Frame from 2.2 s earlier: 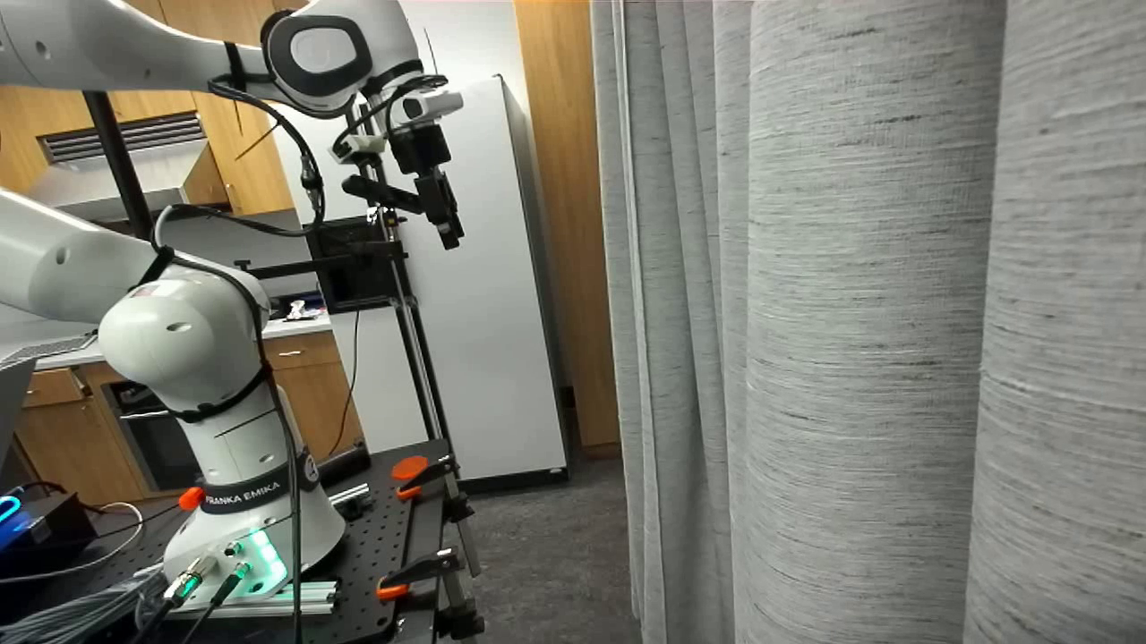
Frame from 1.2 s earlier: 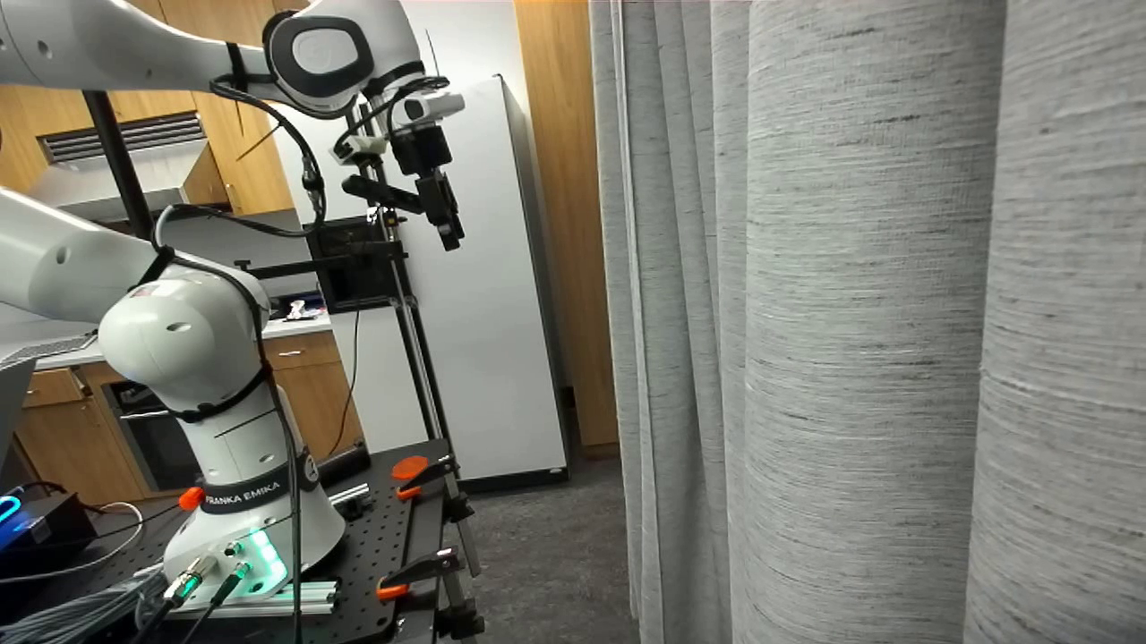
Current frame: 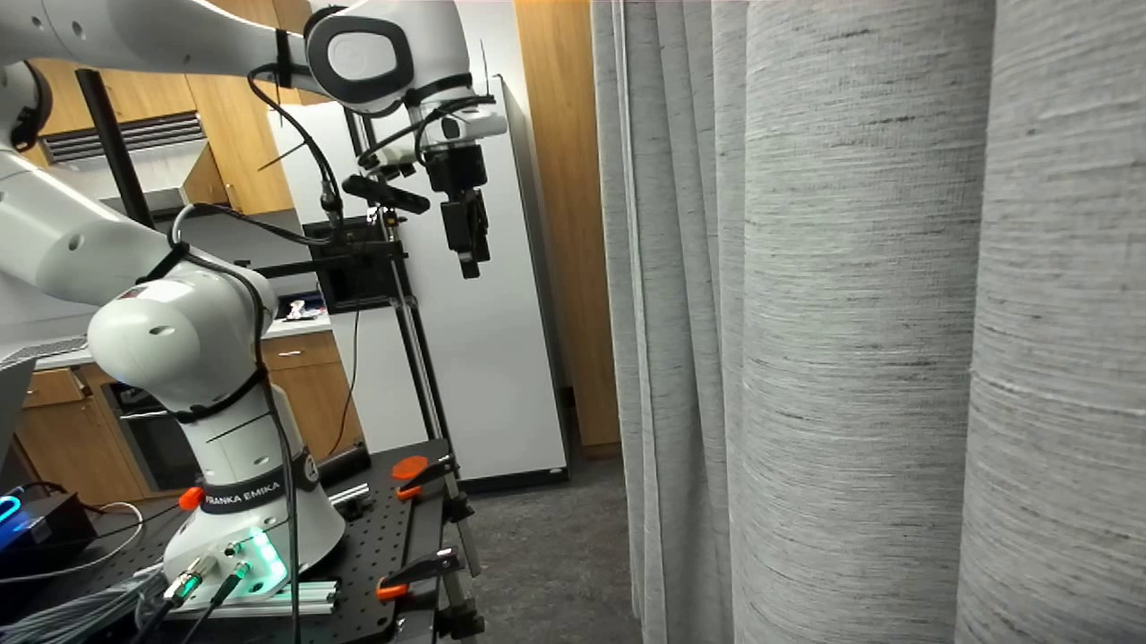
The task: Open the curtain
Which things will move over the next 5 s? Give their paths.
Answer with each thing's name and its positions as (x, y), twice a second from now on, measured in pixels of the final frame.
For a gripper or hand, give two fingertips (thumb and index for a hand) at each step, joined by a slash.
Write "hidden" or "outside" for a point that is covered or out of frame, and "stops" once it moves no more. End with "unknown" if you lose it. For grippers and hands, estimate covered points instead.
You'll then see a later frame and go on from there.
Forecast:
gripper: (473, 277)/(484, 262) (473, 277)/(485, 262) (482, 279)/(505, 260) (498, 263)/(538, 239) (505, 257)/(550, 230) (502, 277)/(557, 249) (512, 286)/(591, 262) (570, 270)/(640, 253) (572, 282)/(641, 263) (605, 295)/(680, 279) (762, 210)/(777, 234)

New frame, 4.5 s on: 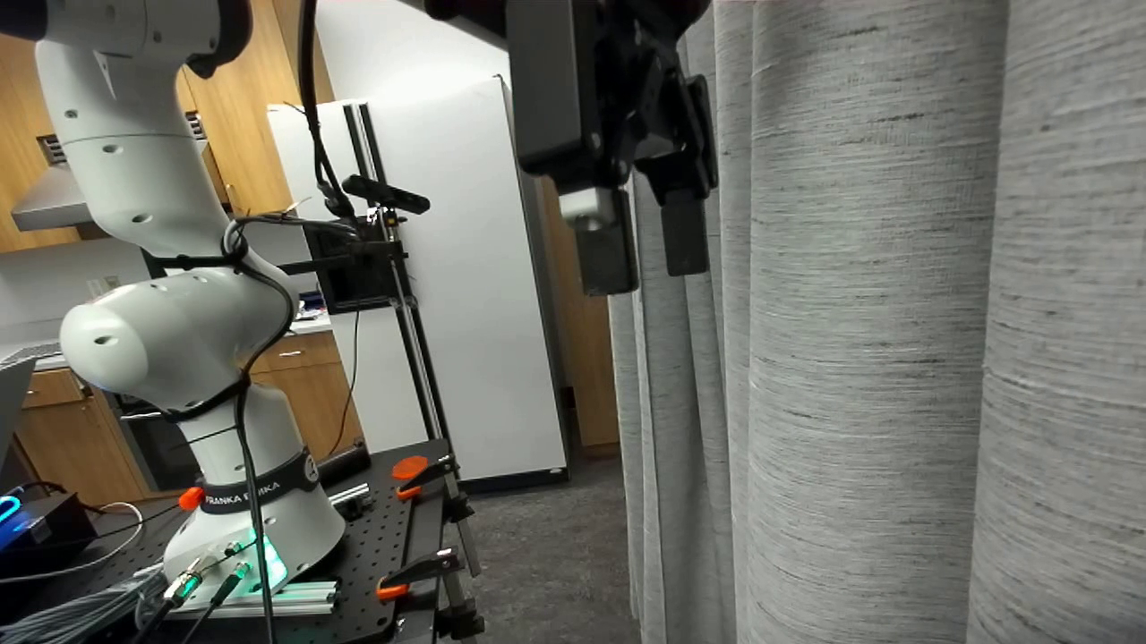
grey fabric curtain: (879, 318) (879, 318) (879, 318) (879, 318) (879, 318) (879, 318) (879, 318) (856, 317) (805, 315) (756, 314) (712, 316)
gripper: (610, 293)/(685, 278) (780, 201)/(784, 231) outside/(905, 218) (1125, 106)/(934, 163) outside/(1037, 13) outside outside outside (906, 32)/(905, 33) (747, 58)/(747, 58) (681, 78)/(681, 79)

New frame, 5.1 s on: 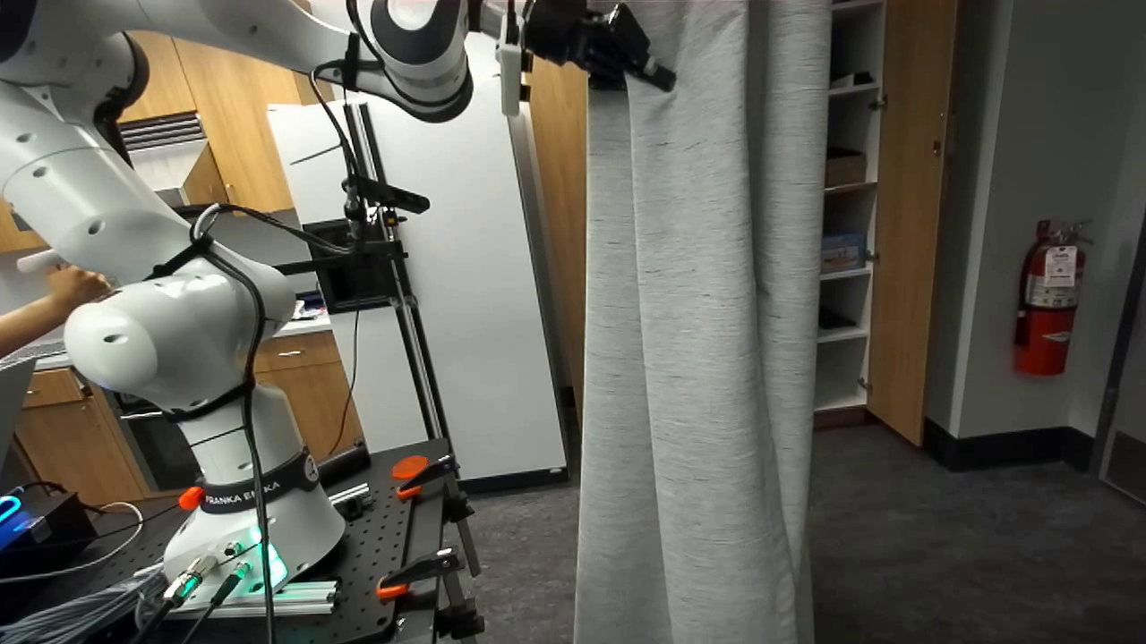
grey fabric curtain: (700, 317) (693, 320) (688, 324) (676, 329) (670, 327) (663, 324) (658, 322) (663, 321) (666, 323) (661, 324) (655, 324)
human hand: (57, 268)/(88, 272) (100, 286)/(120, 286) outside outside outside outside outside outside outside outside (43, 317)/(57, 327)
gripper: (671, 85)/(671, 85) (650, 89)/(650, 90) (629, 97)/(629, 97) (596, 101)/(596, 101) (590, 99)/(590, 99) (569, 104)/(568, 105) (550, 103)/(550, 104) (543, 104)/(543, 104) (531, 106)/(531, 107) stops

